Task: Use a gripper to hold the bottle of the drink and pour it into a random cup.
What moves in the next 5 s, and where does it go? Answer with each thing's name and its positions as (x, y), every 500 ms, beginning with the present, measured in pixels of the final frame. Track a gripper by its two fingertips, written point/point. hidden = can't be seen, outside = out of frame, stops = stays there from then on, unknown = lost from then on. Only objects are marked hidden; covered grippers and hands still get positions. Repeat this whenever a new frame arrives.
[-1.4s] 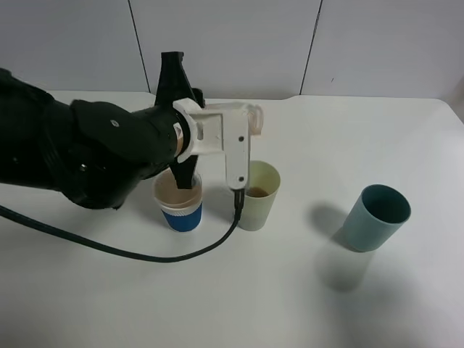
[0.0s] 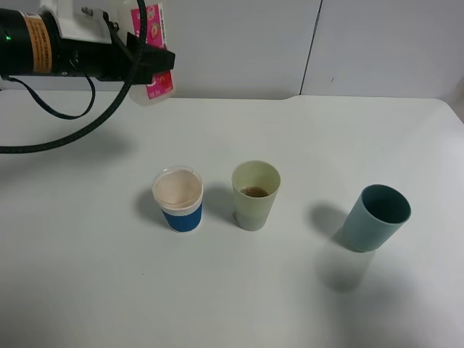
plastic drink bottle with pink label: (146, 42) (116, 11) (120, 60) (136, 80) (148, 104) (159, 126) stops
black robot gripper: (174, 60)/(141, 51) (134, 19)/(107, 16) (139, 73)/(115, 65) (157, 92)/(134, 84) (168, 116)/(145, 105) (179, 137)/(155, 125) (186, 142)/(154, 123) (182, 120)/(147, 96) (175, 93)/(140, 70) (140, 30)/(106, 14) (30, 35)/(8, 16)

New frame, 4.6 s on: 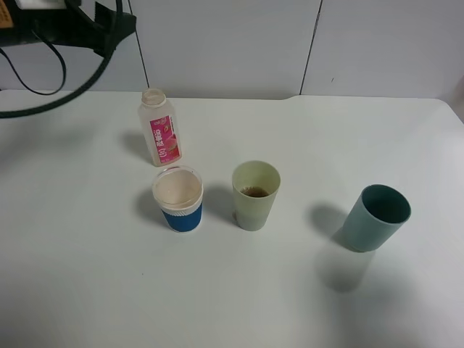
black robot gripper: (136, 22)/(102, 7) (20, 36)/(0, 17) outside outside outside outside outside outside outside outside outside

